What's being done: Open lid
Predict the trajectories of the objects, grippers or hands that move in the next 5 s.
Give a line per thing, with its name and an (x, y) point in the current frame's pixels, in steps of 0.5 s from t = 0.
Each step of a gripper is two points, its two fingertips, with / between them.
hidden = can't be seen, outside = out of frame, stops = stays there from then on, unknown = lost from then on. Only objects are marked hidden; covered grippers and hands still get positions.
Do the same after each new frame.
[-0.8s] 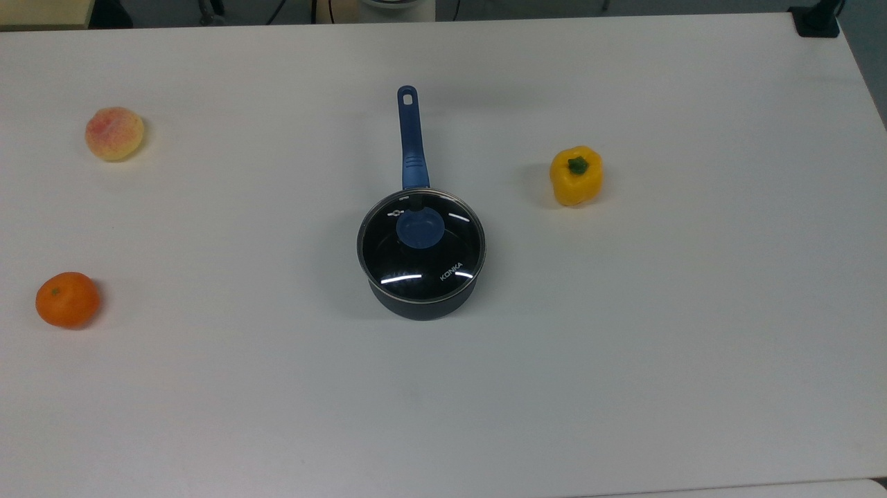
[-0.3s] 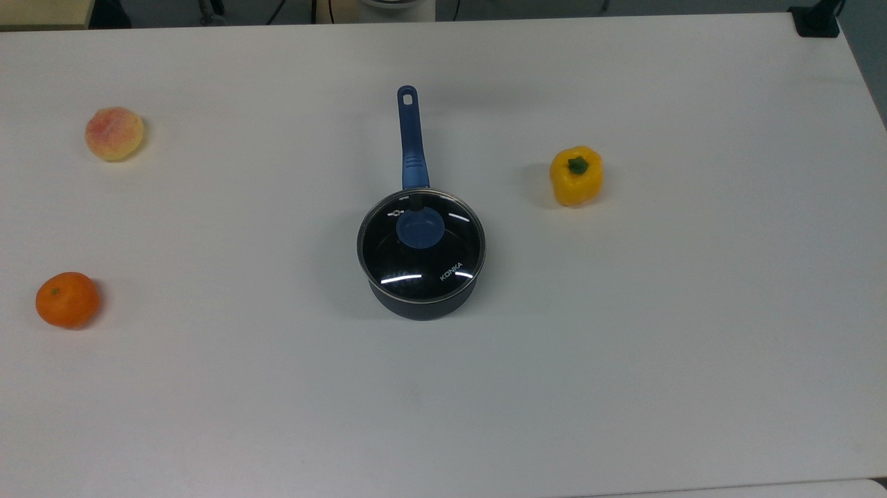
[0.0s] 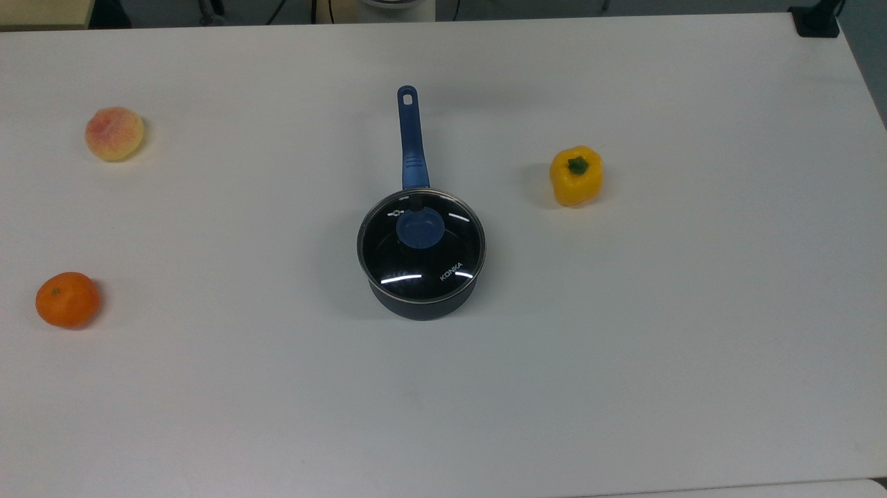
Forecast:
glass lid with blue knob: (421, 245) (421, 245) (421, 245) (421, 245) (421, 245) (421, 245) (421, 245) (417, 241) (404, 197) (389, 147) (353, 53)
black two-finger gripper: outside outside (370, 98)/(455, 93) (383, 163)/(465, 165) (382, 213)/(460, 216) (382, 229)/(453, 231) (391, 229)/(448, 232) (389, 225)/(443, 229) (371, 181)/(428, 181) (350, 131)/(409, 128) (315, 42)/(370, 33)

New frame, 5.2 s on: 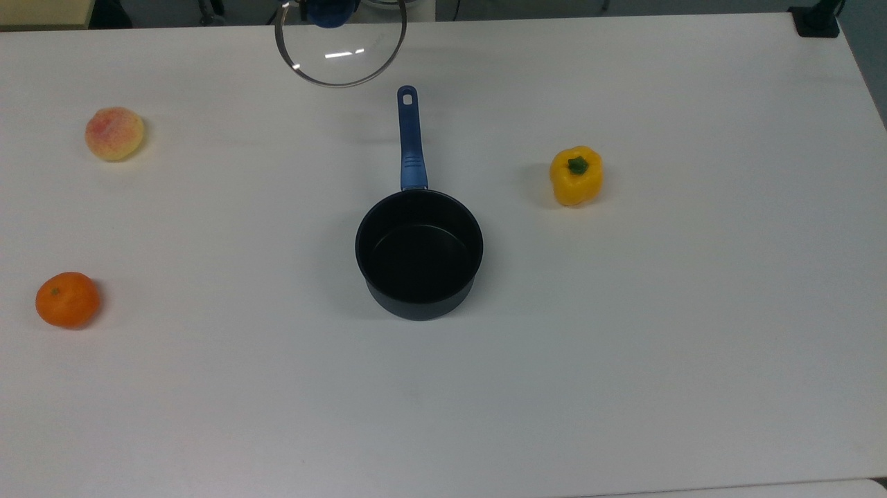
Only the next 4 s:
glass lid with blue knob: (341, 30) (349, 49) (351, 90) (353, 125) (357, 133) stops
black two-finger gripper: (304, 19)/(356, 10) (318, 44)/(367, 30) (320, 83)/(366, 72) (327, 113)/(372, 104) (329, 119)/(376, 112) (316, 111)/(378, 115) (278, 71)/(349, 80) outside outside

